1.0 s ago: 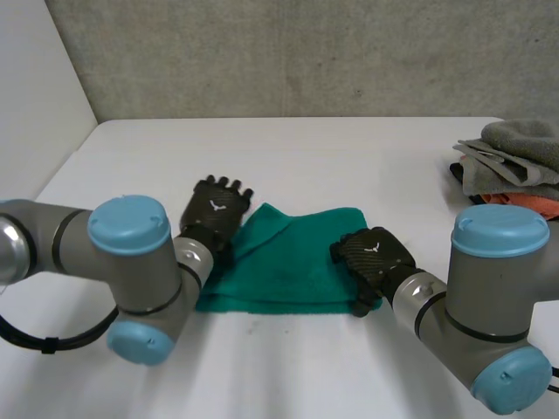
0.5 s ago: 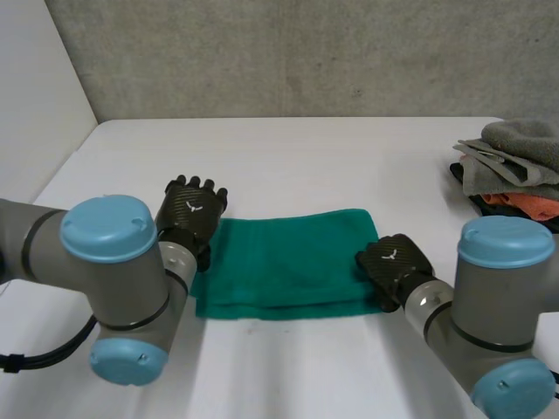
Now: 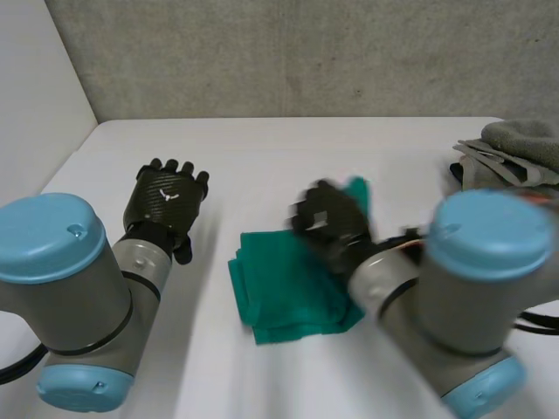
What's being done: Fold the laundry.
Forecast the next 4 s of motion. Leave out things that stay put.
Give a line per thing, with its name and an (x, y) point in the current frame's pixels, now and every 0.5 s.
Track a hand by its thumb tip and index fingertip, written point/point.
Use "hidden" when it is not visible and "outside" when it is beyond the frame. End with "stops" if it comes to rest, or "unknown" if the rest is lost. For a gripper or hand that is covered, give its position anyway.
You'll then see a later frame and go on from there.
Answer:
green towel: (300, 269) (286, 283) (286, 285) (286, 285) (284, 283) (291, 267) (348, 219) (436, 181) (524, 143)
left black robot hand: (184, 259)/(204, 175) (238, 243)/(252, 152) (247, 339)/(266, 256) (259, 286)/(296, 197) (268, 246)/(320, 151) (267, 252)/(318, 156) (267, 248)/(316, 153) (268, 251)/(317, 157) (269, 253)/(317, 161)
right black robot hand: (311, 241)/(294, 223) (337, 251)/(311, 168) (329, 316)/(305, 252) (314, 336)/(282, 267) (300, 347)/(264, 276) (304, 307)/(274, 252) (348, 247)/(329, 208) outside outside

